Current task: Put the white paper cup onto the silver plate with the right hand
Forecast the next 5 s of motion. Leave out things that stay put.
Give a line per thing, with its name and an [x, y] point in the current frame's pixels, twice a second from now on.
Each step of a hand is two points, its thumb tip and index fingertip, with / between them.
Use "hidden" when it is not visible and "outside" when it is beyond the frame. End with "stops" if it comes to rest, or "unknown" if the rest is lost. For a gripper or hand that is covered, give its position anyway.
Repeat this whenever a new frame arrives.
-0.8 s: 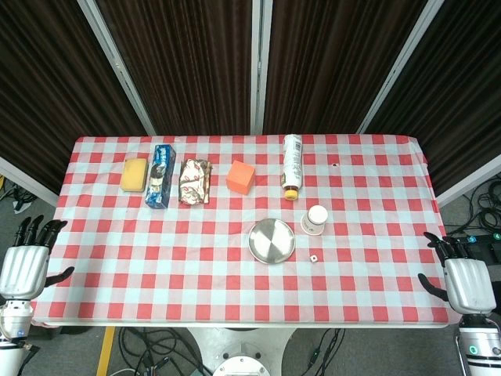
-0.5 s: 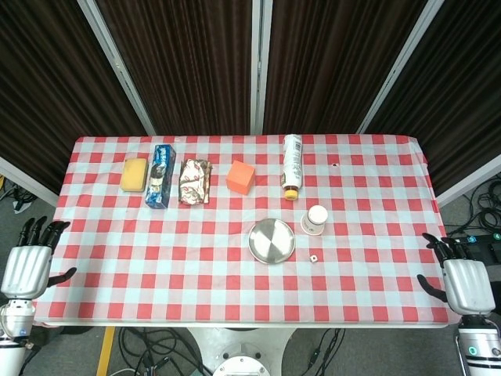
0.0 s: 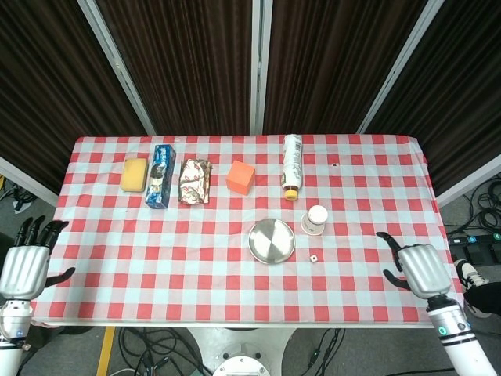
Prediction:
small white die: [313, 258] [313, 258] [313, 258] [306, 251] [289, 245] [268, 240] [263, 236] [263, 236] [263, 236] [263, 236] hidden
white paper cup: [315, 220] [315, 220] [315, 220] [315, 220] [315, 220] [315, 220] [315, 220] [315, 220] [314, 219] [297, 220] [273, 230]
right robot hand: [384, 271]/[377, 233] [332, 265]/[323, 251] [318, 262]/[311, 251] [310, 255]/[303, 246] [293, 249]/[286, 242] [276, 243]/[263, 229] [304, 234]/[290, 203] [325, 230]/[317, 193] [314, 227]/[310, 201] [297, 227]/[292, 207] [274, 237]/[266, 218]

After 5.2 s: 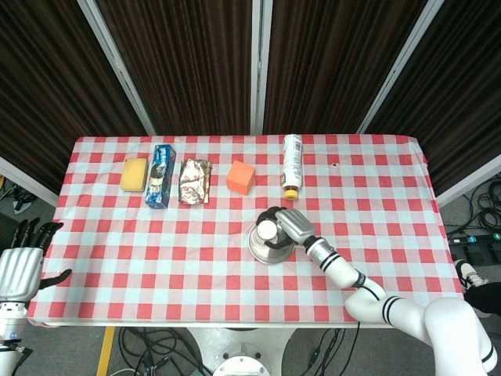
white paper cup: [265, 234] [268, 240] [265, 243] [268, 244] [266, 245] [265, 238] [265, 250] [262, 252] [262, 252] [261, 253] [267, 241]
round silver plate: [272, 240] [271, 241] [269, 243] [269, 243] [268, 246] [266, 241] [265, 252] [262, 254] [260, 255] [259, 256] [261, 251]
right robot hand: [265, 243]/[257, 224] [268, 249]/[259, 230] [266, 253]/[257, 233] [270, 253]/[260, 234] [268, 255]/[258, 236] [266, 248]/[257, 230] [266, 259]/[256, 241] [264, 260]/[253, 242] [263, 260]/[252, 242] [262, 261]/[250, 243] [269, 249]/[258, 228]

